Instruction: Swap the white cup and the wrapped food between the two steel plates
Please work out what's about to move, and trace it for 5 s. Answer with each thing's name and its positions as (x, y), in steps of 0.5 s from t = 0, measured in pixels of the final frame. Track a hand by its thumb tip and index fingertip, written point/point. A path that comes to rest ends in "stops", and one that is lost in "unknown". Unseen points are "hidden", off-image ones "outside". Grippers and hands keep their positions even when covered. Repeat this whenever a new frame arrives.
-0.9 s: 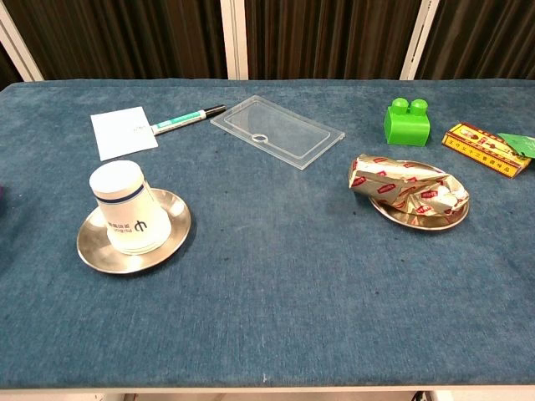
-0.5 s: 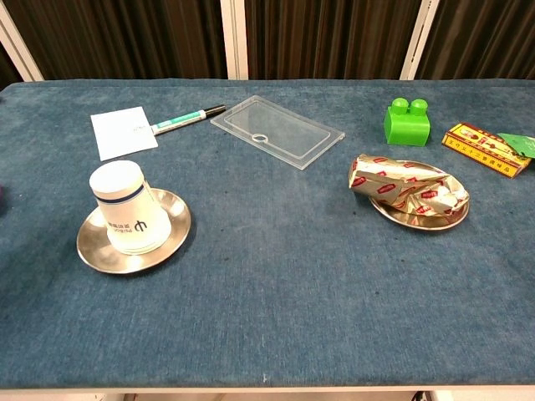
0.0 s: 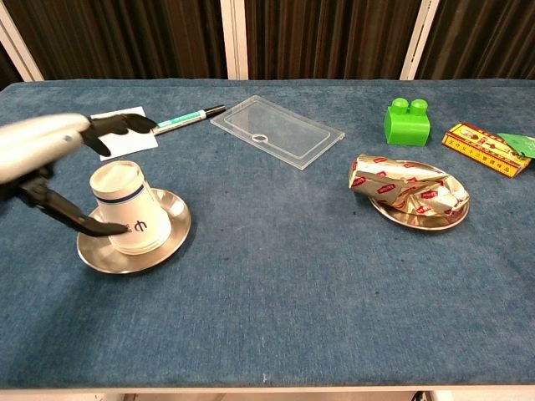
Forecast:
white paper cup: (130, 209) (130, 203) (145, 161) (207, 144) (234, 155) (239, 158) stops
gold foil-wrapped food: (407, 185) (407, 185) (407, 185) (407, 185) (407, 185) (407, 185) (407, 185) (418, 182) (393, 193) (320, 232) (285, 262)
left robot hand: (126, 229)/(155, 126) (125, 204)/(139, 178) (145, 157)/(155, 149) (222, 142)/(231, 128) (268, 176)/(288, 100) (195, 136)/(220, 33) outside outside outside outside outside
right robot hand: outside outside outside outside outside outside (449, 219)/(403, 128) (434, 206)/(408, 144) (394, 212)/(379, 168) (341, 256)/(296, 188) (324, 237)/(253, 135)

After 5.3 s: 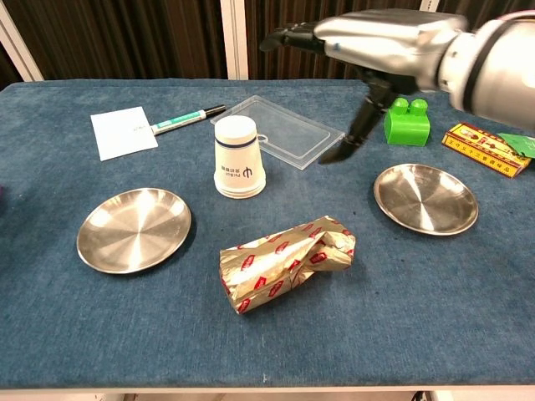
white paper cup: (239, 158) (239, 158) (245, 154) (314, 114) (417, 150) (430, 175) stops
gold foil-wrapped food: (285, 262) (285, 262) (285, 262) (285, 262) (285, 262) (285, 262) (285, 262) (285, 262) (285, 262) (293, 267) (232, 181)
left robot hand: outside outside outside outside outside outside outside (212, 307)/(276, 169) (270, 312)/(324, 201) (274, 302)/(291, 246) (213, 206)/(215, 165)
right robot hand: (321, 160)/(262, 47) (260, 164)/(225, 92) (250, 165)/(225, 116) (325, 125)/(298, 77) (432, 162)/(404, 120) (453, 194)/(407, 118) outside outside outside outside outside

